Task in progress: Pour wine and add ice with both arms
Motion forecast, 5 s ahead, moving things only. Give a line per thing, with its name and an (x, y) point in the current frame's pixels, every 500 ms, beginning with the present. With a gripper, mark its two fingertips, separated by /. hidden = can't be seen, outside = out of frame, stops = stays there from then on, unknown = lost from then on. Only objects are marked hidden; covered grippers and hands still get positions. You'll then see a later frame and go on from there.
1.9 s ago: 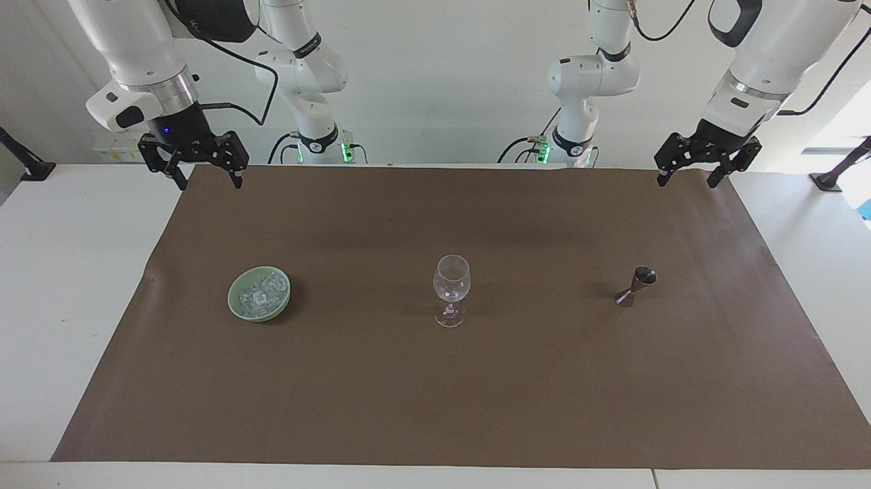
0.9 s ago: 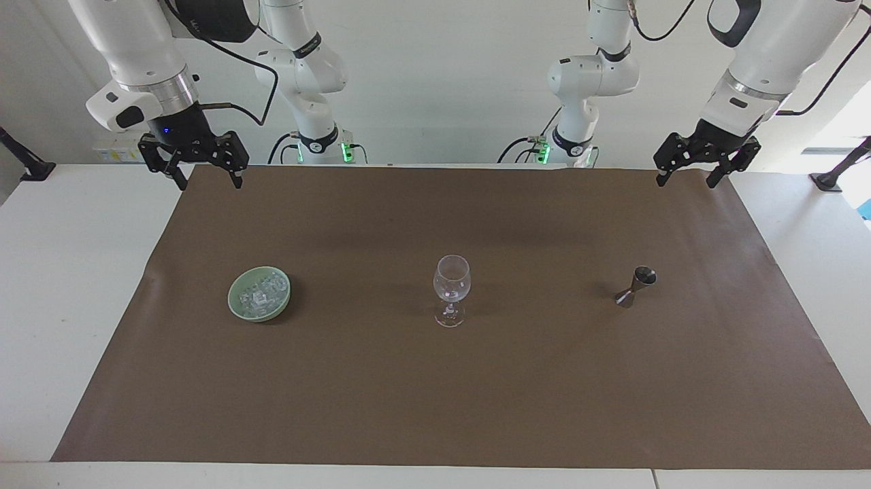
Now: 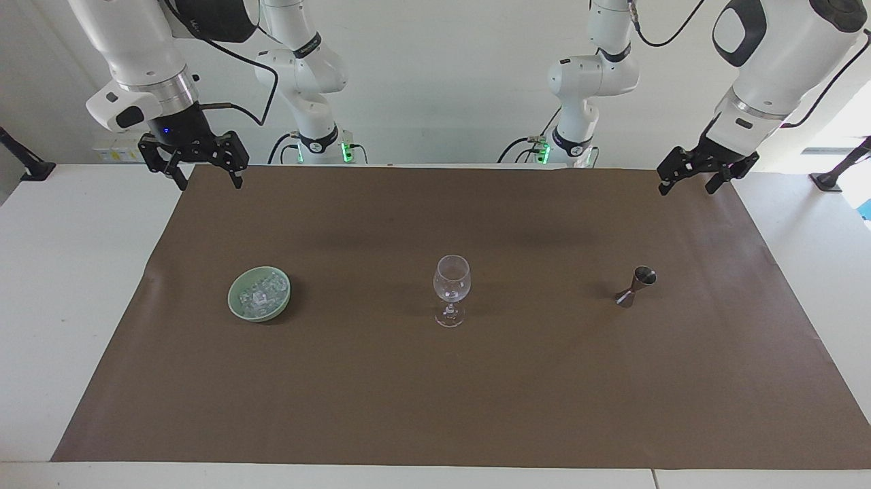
robot's left gripper: (664, 190)/(707, 189) (672, 218)/(701, 207) (685, 244)/(692, 220) (694, 258)/(680, 228) (696, 267)/(670, 238) (683, 270)/(652, 242) (672, 274)/(639, 249) (656, 289)/(621, 268) (651, 296)/(615, 277) (653, 299)/(616, 281) (654, 300)/(622, 285)

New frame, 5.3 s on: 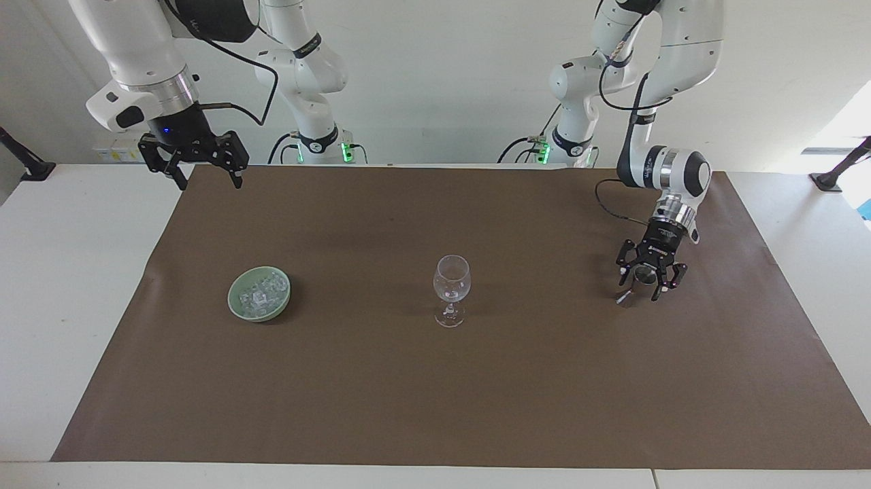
metal jigger: (636, 285) (636, 285) (636, 287) (638, 287) (642, 288) (639, 292) (619, 293) (594, 286) (555, 278) (525, 279) (509, 282)
robot's left gripper: (655, 301)/(624, 287) (648, 300)/(629, 292) (647, 300)/(631, 293) (642, 300)/(632, 296) (647, 303)/(638, 299) (643, 306)/(634, 302) (620, 307)/(611, 302) (587, 300)/(577, 294) (553, 294)/(543, 288) (531, 295)/(521, 289) (508, 301)/(499, 295)

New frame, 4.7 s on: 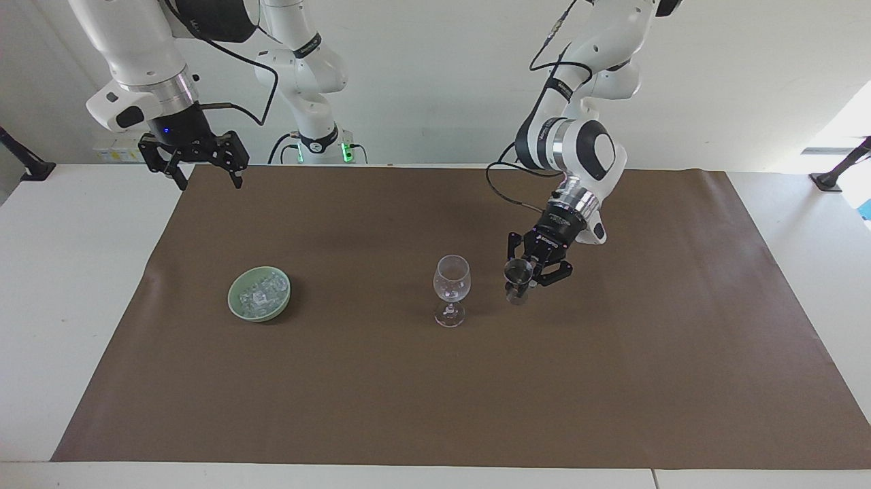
metal jigger: (517, 281) (505, 282) (493, 282) (484, 278) stops
robot's left gripper: (522, 296)/(513, 291) (502, 301)/(493, 295) (497, 299)/(488, 293) (484, 293)/(476, 288) (484, 293)/(476, 288) (483, 292)/(476, 288) (480, 291)/(474, 287) stops

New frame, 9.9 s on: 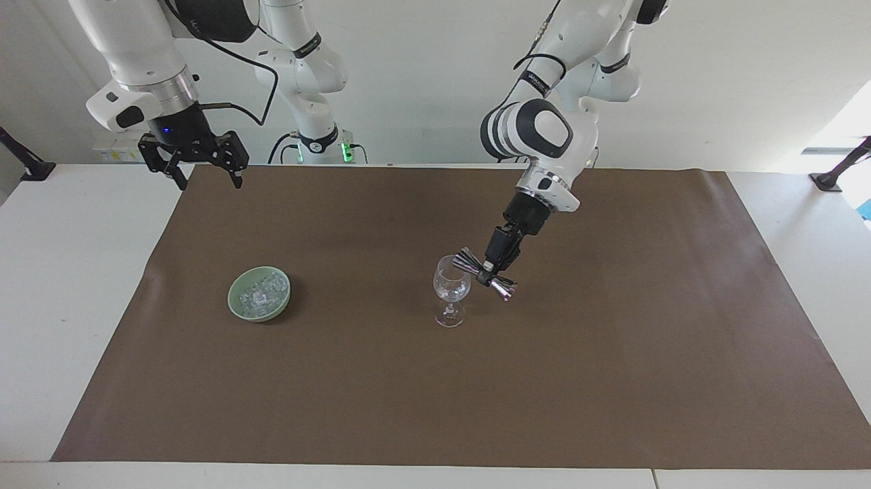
metal jigger: (483, 274) (482, 274) (480, 273) (479, 273) (485, 273) (504, 274) (531, 276) (554, 282) (595, 285) (625, 283) (635, 283)
robot's left gripper: (483, 284)/(485, 286) (482, 283)/(484, 285) (480, 283)/(482, 285) (479, 282)/(481, 285) (483, 284)/(483, 285) (505, 287)/(498, 285) (537, 293)/(527, 290) (563, 299)/(552, 295) (602, 301)/(591, 297) (628, 297)/(618, 293) (645, 295)/(634, 290)

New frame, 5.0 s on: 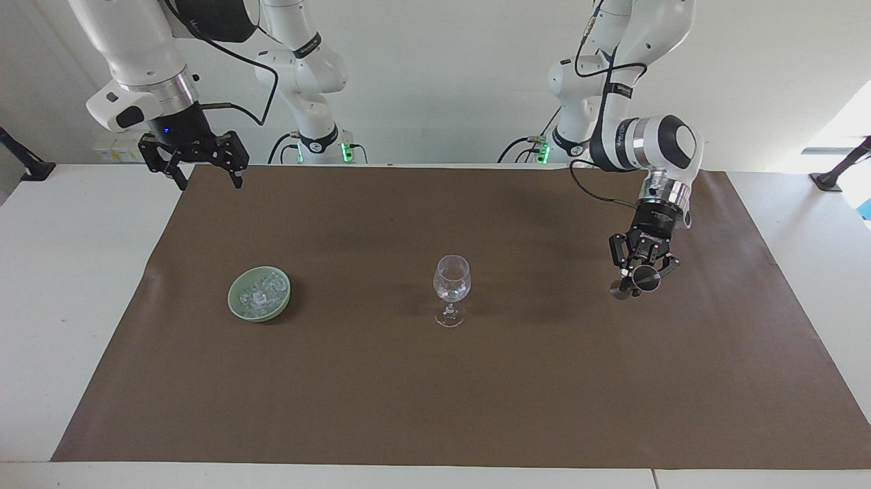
robot's left gripper: (646, 294)/(636, 290) (651, 288)/(642, 283) (648, 295)/(640, 290) (649, 297)/(641, 292) (646, 299)/(638, 293) (645, 300)/(637, 294) (648, 300)/(638, 293) (651, 301)/(637, 292) (659, 303)/(633, 284) (667, 299)/(636, 274) (691, 292)/(665, 266)
robot's right gripper: (186, 187)/(237, 185) (186, 187)/(237, 185) (186, 187)/(237, 185) (186, 187)/(237, 185) (186, 187)/(237, 185) (182, 190)/(234, 189) (191, 227)/(240, 226) (213, 274)/(257, 273) (223, 291)/(265, 290) (239, 297)/(277, 294) (238, 301)/(275, 299)

